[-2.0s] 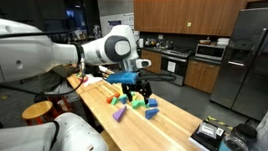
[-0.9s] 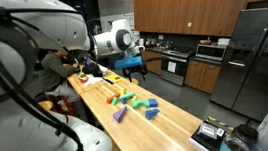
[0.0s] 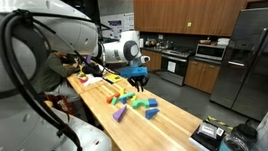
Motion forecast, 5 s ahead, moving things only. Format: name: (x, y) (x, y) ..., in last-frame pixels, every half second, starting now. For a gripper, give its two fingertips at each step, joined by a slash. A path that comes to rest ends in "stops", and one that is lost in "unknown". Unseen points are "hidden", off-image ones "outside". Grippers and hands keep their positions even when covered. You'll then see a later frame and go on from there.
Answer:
gripper: (143, 91)/(139, 92) (142, 91)/(142, 91) (143, 94)/(143, 94) (143, 96)/(143, 96) (144, 97)/(144, 97) (147, 98)/(146, 98) (149, 100)/(149, 100) (150, 103)/(149, 103) (150, 104)/(150, 104) (148, 105)/(148, 105) (147, 105)/(147, 105)

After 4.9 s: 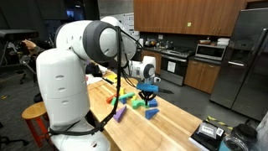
gripper: (147, 105)/(147, 105) (146, 105)/(146, 105) (145, 107)/(145, 107) (145, 107)/(145, 107) (146, 109)/(146, 109) (147, 109)/(147, 109) (147, 110)/(147, 110) (147, 112)/(147, 112) stops

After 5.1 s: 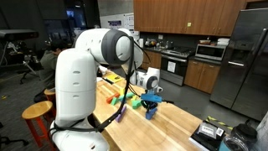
gripper: (148, 113)/(148, 113) (148, 114)/(148, 114) (147, 116)/(147, 116) (147, 121)/(146, 121) (146, 122)/(146, 122) (147, 123)/(147, 123) (150, 127)/(150, 127) (151, 127)/(151, 127) (155, 128)/(155, 128) (154, 127)/(154, 127) (150, 120)/(149, 120)

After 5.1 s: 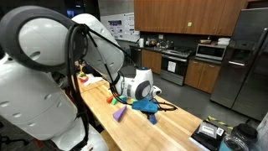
gripper: (149, 118)/(149, 118) (142, 112)/(141, 112) (138, 110)/(131, 111) (134, 108)/(122, 110) (129, 108)/(117, 110) (126, 105)/(115, 107) (126, 103)/(116, 102) (127, 104)/(119, 102) (128, 106)/(120, 103) (128, 108)/(120, 105) (128, 109)/(120, 106)

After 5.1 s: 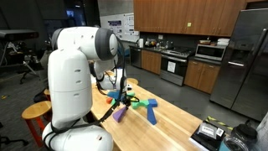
purple triangular block: (119, 114) (119, 114) (119, 114) (119, 114) (120, 113) (122, 112) (123, 111) (127, 108) (130, 105) (132, 102) (136, 102)
gripper: (127, 109)/(120, 106) (127, 111)/(119, 107) (127, 112)/(119, 108) (127, 112)/(119, 109) (125, 113)/(121, 111) (125, 112)/(122, 111) (128, 109)/(125, 107) (132, 105)/(129, 104) (134, 102)/(131, 101) (136, 99)/(133, 97) (138, 99)/(136, 97)

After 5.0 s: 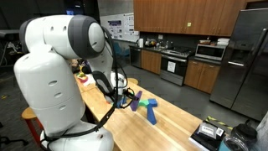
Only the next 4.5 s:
purple triangular block: (136, 102) (138, 103) (140, 104) (140, 105) (141, 104) (141, 104) (141, 105) (142, 107) stops
gripper: (138, 99)/(136, 97) (140, 100)/(138, 98) (142, 101)/(140, 99) (142, 102)/(140, 100) (142, 100)/(140, 99) (142, 101)/(140, 99) (143, 101)/(141, 100) (143, 103)/(141, 102) stops

